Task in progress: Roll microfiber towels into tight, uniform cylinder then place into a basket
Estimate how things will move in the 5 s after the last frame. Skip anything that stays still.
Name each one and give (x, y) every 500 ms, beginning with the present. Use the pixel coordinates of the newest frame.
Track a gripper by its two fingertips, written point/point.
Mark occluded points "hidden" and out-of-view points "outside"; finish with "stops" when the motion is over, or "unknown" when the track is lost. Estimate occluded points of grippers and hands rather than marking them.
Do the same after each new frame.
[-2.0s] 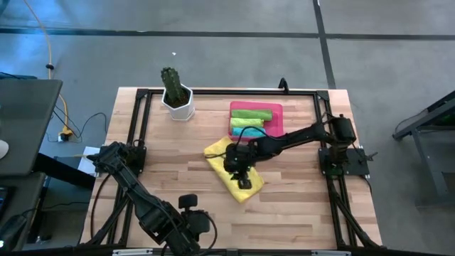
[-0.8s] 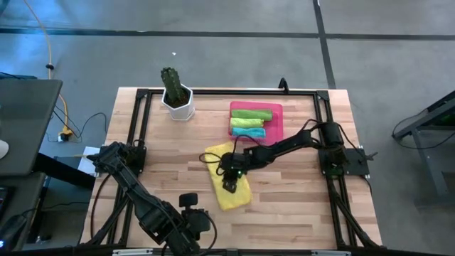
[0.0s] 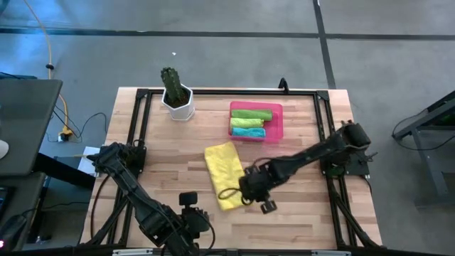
robot's left gripper: (205, 218)/(205, 224) (190, 202)/(192, 207) (202, 182)/(203, 187) (220, 203)/(219, 208) (225, 209)/(225, 214) (222, 204)/(221, 208) (226, 206)/(225, 212) (231, 203)/(231, 210) (223, 205)/(220, 217) (224, 203)/(222, 215) (224, 205)/(222, 214)
robot's right gripper: (253, 198)/(252, 195) (258, 196)/(258, 193) (256, 188)/(256, 185) (256, 196)/(255, 191) (255, 200)/(253, 193) (253, 201)/(251, 194) stops

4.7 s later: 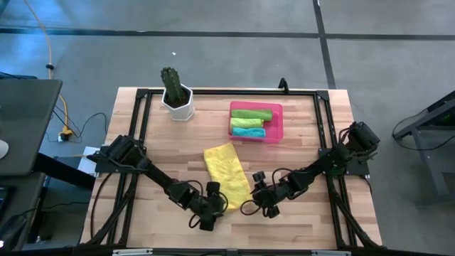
yellow microfiber towel: (227, 177) (225, 180) (225, 181) (225, 182) (225, 184) (224, 185) (220, 188) stops
robot's left gripper: (225, 203)/(223, 215) (223, 206)/(222, 213) (222, 209)/(221, 213) (220, 213)/(220, 215) (220, 213)/(220, 215) (220, 215)/(220, 217) (219, 219)/(219, 221) (216, 218)/(216, 220) (221, 215)/(221, 217) (225, 206)/(225, 208) (222, 210)/(223, 212)
robot's right gripper: (253, 201)/(251, 194) (252, 205)/(249, 198) (245, 210)/(244, 203) (251, 212)/(247, 205) (249, 211)/(245, 205) (249, 209)/(248, 208) (243, 208)/(243, 208) (242, 206)/(242, 206) (238, 196)/(238, 196) (240, 199)/(240, 199) (241, 201)/(239, 196)

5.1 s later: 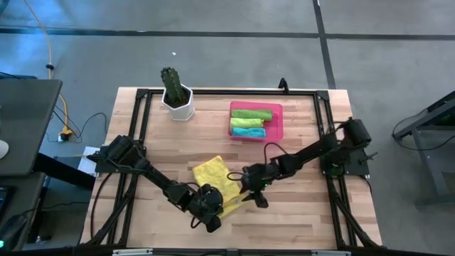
robot's left gripper: (222, 210)/(223, 212) (222, 210)/(222, 212) (222, 210)/(222, 212) (222, 213)/(223, 215) (223, 218)/(223, 220) (222, 222)/(222, 224) (226, 211)/(226, 213) (219, 212)/(219, 214) (214, 210)/(214, 212) stops
robot's right gripper: (242, 201)/(240, 195) (241, 208)/(237, 200) (240, 206)/(237, 198) (241, 204)/(238, 196) (242, 202)/(241, 201) (241, 205)/(241, 205) (237, 205)/(237, 205) (233, 204)/(233, 204) (233, 206)/(232, 202) (231, 209)/(227, 204) (228, 210)/(225, 204)

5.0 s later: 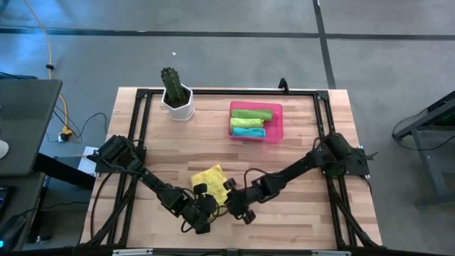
robot's left gripper: (214, 210)/(214, 212) (214, 210)/(214, 212) (214, 210)/(214, 212) (214, 211)/(214, 213) (212, 213)/(212, 215) (215, 215)/(214, 217) (215, 200)/(215, 202) (212, 199)/(212, 201) (213, 202)/(213, 204) stops
robot's right gripper: (228, 210)/(225, 204) (233, 206)/(230, 200) (234, 207)/(230, 199) (233, 203)/(232, 202) (234, 208)/(234, 208) (232, 201)/(232, 200) (233, 200)/(233, 200) (234, 201)/(234, 198) (247, 201)/(243, 195) (238, 202)/(235, 195) (237, 203)/(234, 197)

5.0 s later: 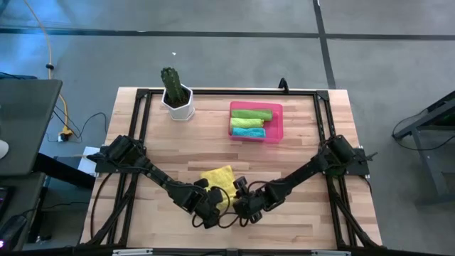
robot's left gripper: (214, 204)/(214, 206) (216, 211)/(216, 213) (208, 212)/(208, 214) (217, 208)/(217, 210) (218, 200)/(218, 202) (209, 197)/(210, 199) (210, 198)/(210, 200) (209, 199)/(210, 200) (209, 199)/(210, 201) (209, 200)/(210, 201) (212, 208)/(212, 209)
robot's right gripper: (237, 203)/(234, 197) (238, 201)/(237, 200) (237, 201)/(237, 201) (235, 189)/(235, 189) (233, 190)/(233, 190) (232, 191)/(232, 190) (237, 188)/(236, 184) (235, 200)/(232, 196) (236, 203)/(230, 193) (232, 195)/(228, 187) (231, 190)/(231, 189)

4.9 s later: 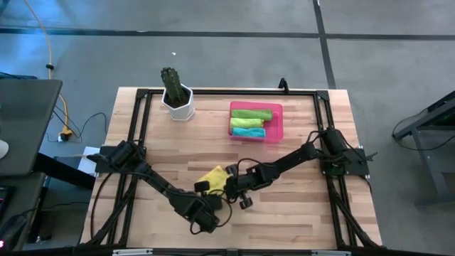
yellow microfiber towel: (215, 185) (220, 193) (221, 185) (223, 183) (225, 186) stops
robot's left gripper: (212, 205)/(212, 206) (208, 207)/(208, 208) (219, 208)/(219, 209) (218, 198)/(218, 199) (217, 192)/(217, 194) (215, 203)/(215, 204) (215, 205)/(215, 207) stops
robot's right gripper: (231, 190)/(230, 188) (237, 199)/(236, 199) (236, 190)/(236, 190) (238, 192)/(238, 192) (238, 192)/(238, 192) (243, 187)/(240, 182) (244, 206)/(241, 202) (240, 205)/(238, 201) (238, 196)/(236, 191) (238, 197)/(233, 186) (235, 195)/(232, 187)

